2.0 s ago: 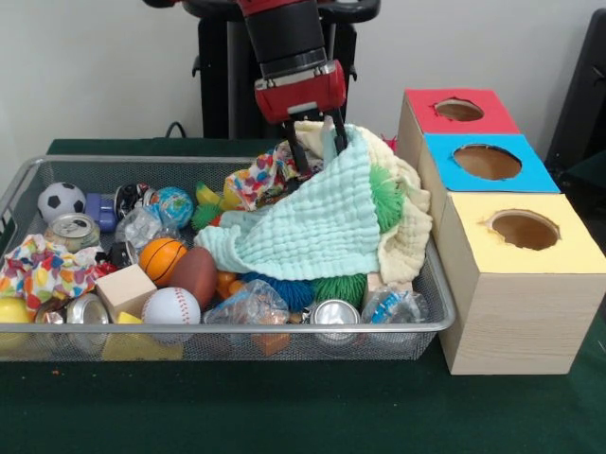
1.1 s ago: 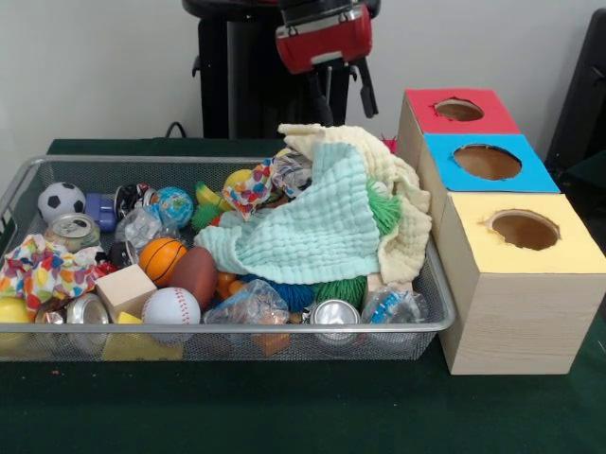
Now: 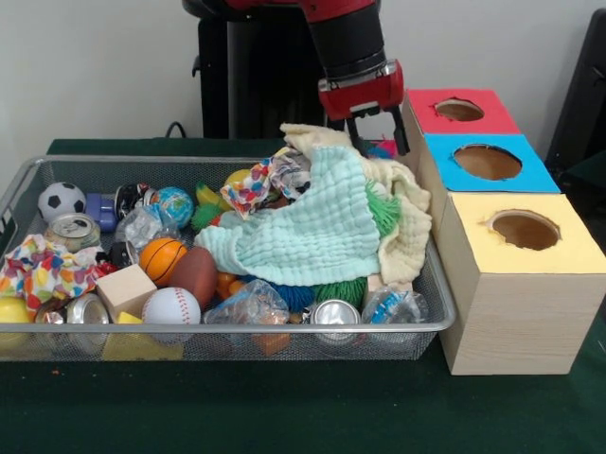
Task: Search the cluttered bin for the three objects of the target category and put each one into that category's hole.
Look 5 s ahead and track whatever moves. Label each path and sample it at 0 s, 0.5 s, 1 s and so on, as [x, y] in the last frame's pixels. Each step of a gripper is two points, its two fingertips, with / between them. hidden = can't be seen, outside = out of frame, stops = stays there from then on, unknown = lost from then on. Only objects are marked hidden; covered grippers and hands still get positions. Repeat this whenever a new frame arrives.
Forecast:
cream cloth: [373, 194] [373, 197] [368, 194] [350, 185] [333, 178] stops
mint cloth: [305, 228] [305, 230] [305, 234] [305, 239] stops
crumpled polka-dot paper: [266, 180] [269, 166] [262, 165] [241, 182] [230, 200] [234, 204] [235, 205] [233, 209] stops
yellow smiley ball: [242, 188] [242, 190] [240, 192] [227, 196] [207, 200] [201, 200] [202, 201] [194, 208] [183, 218] stops
gripper: [396, 156]/[367, 163] [388, 174]/[360, 181] [374, 189]/[347, 196] [333, 187]/[306, 195] [264, 185]/[236, 191] [246, 197]/[218, 202] [265, 212]/[238, 218] [252, 209]/[223, 215] [226, 195]/[196, 199] [221, 188]/[189, 192] [204, 183]/[171, 187]

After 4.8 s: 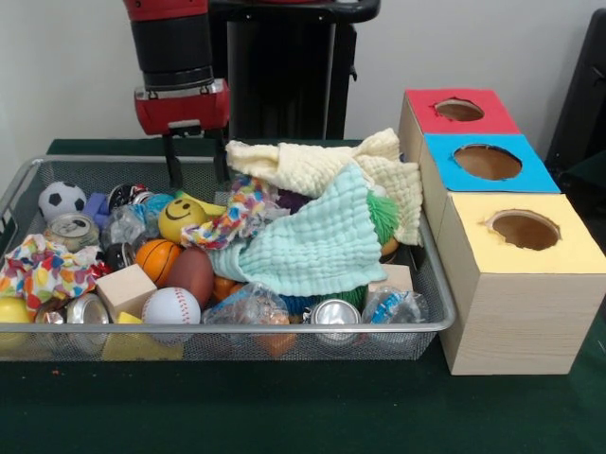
crumpled polka-dot paper: [50, 271] [50, 271] [50, 271] [48, 274] [35, 282] [15, 289] [13, 294] [27, 299] [57, 297] [73, 292] [100, 272]
yellow smiley ball: [183, 221] [184, 221] [186, 221] [186, 221] [186, 221] [186, 221] [186, 221] [188, 218] [197, 205] [199, 202] [205, 198]
crushed gold can: [74, 323] [74, 323] [74, 323] [74, 323] [74, 323] [72, 323] [74, 322] [87, 315] [112, 299] [125, 294] [145, 288]
white baseball: [171, 315] [171, 315] [171, 315] [171, 315] [171, 315] [171, 315] [171, 315] [178, 314] [184, 314] [185, 315] [191, 313]
wooden cube: [126, 293] [126, 293] [126, 293] [126, 293] [126, 293] [126, 293] [126, 293] [132, 286] [145, 271] [149, 268] [159, 262]
small orange basketball: [160, 262] [160, 262] [160, 262] [160, 262] [160, 262] [160, 262] [160, 262] [162, 257] [168, 244] [169, 240] [177, 235]
gripper: [216, 185]/[184, 189] [178, 185]/[144, 189] [145, 208]/[110, 213] [121, 240]/[84, 247] [81, 266]/[40, 274] [34, 288]/outside [30, 306]/outside [49, 317]/[9, 323] [52, 321]/[44, 322] [77, 313]/[77, 313] [110, 284]/[110, 284]

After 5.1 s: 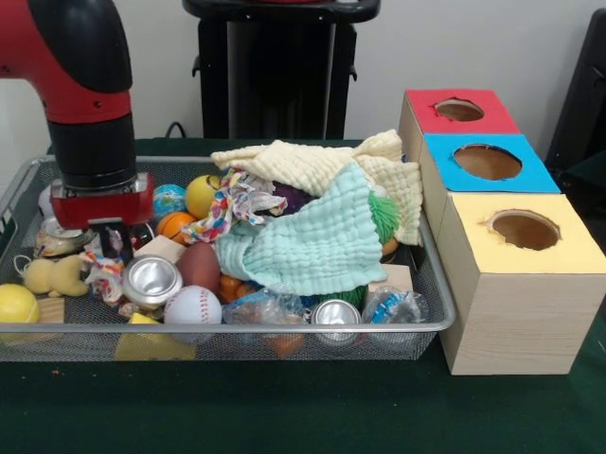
crumpled polka-dot paper: [106, 267] [125, 251] [147, 236] [159, 233] [166, 229] stops
yellow smiley ball: [206, 197] [224, 193] [232, 191] hidden hidden hidden hidden hidden hidden hidden hidden
crushed gold can: [150, 287] [166, 278] [179, 266] [214, 267] [227, 276] [228, 283] stops
white baseball: [193, 313] [203, 309] [210, 307] [193, 313] [181, 315] stops
wooden cube: [161, 260] [177, 256] [180, 259] [168, 267] [164, 270] stops
small orange basketball: [179, 234] [188, 230] [196, 228] hidden hidden hidden hidden hidden hidden hidden hidden
gripper: [118, 278]/[118, 278] [152, 263]/[152, 263] [163, 250]/[163, 250] [195, 240]/[168, 241] [233, 228]/[200, 230] [208, 204]/[173, 205] [176, 168]/[139, 169] [93, 184]/[53, 181] [11, 217]/outside [25, 248]/outside [54, 268]/[16, 264]

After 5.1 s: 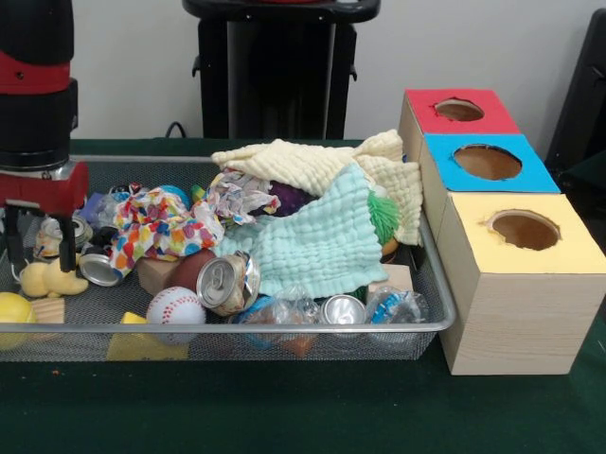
yellow plush toy: [53, 277] [53, 277] [49, 272] [47, 271] [46, 272] [49, 271] [61, 263] [74, 258] [83, 255] stops
gripper: [54, 267]/[16, 263] [53, 285]/[18, 280] [52, 276]/[19, 270] [51, 285]/[18, 279] [47, 294]/[16, 290] [50, 295]/[18, 290] [68, 290]/[36, 286] [88, 284]/[56, 281] [107, 277]/[74, 275] [96, 268]/[62, 266] [90, 265]/[57, 261]

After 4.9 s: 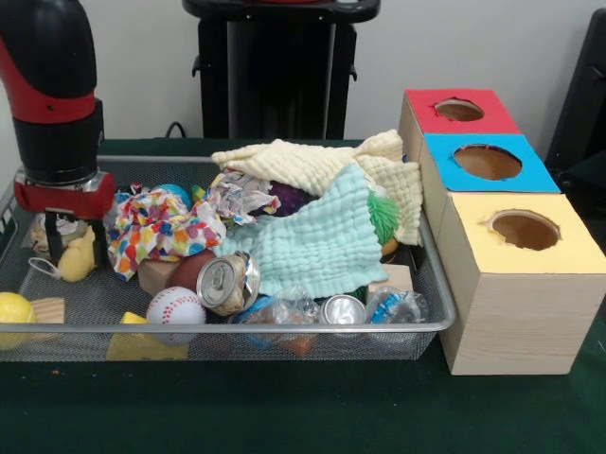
yellow plush toy: [79, 255] [78, 256] [81, 256] [73, 252] [47, 232] [59, 208] [113, 187] [208, 161] [262, 120] [318, 87] [385, 71]
gripper: [90, 265]/[57, 261] [85, 272]/[54, 268] [73, 275]/[66, 274] [65, 272]/[59, 271] [22, 252]/[15, 251] [8, 225]/outside [91, 213]/[83, 212] [194, 192]/[185, 192] [244, 148]/[236, 148] [298, 113]/[290, 113] [371, 91]/[363, 92]

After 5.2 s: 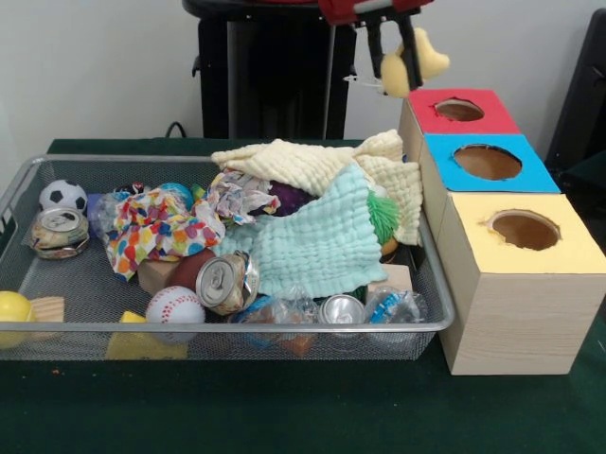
yellow plush toy: [412, 64] [462, 68] [475, 72] [445, 96] [442, 97] [441, 96] [444, 77] [471, 52] [506, 29] [512, 31] [495, 38]
gripper: [398, 91]/[390, 93] [448, 94]/[440, 95] [464, 95]/[458, 96] [436, 114]/[430, 114] [433, 117]/[427, 117] [432, 116]/[427, 116] [434, 100]/[429, 101] [471, 70]/[465, 71] [506, 51]/[500, 53] [508, 57]/[503, 58] [491, 57]/[486, 59]

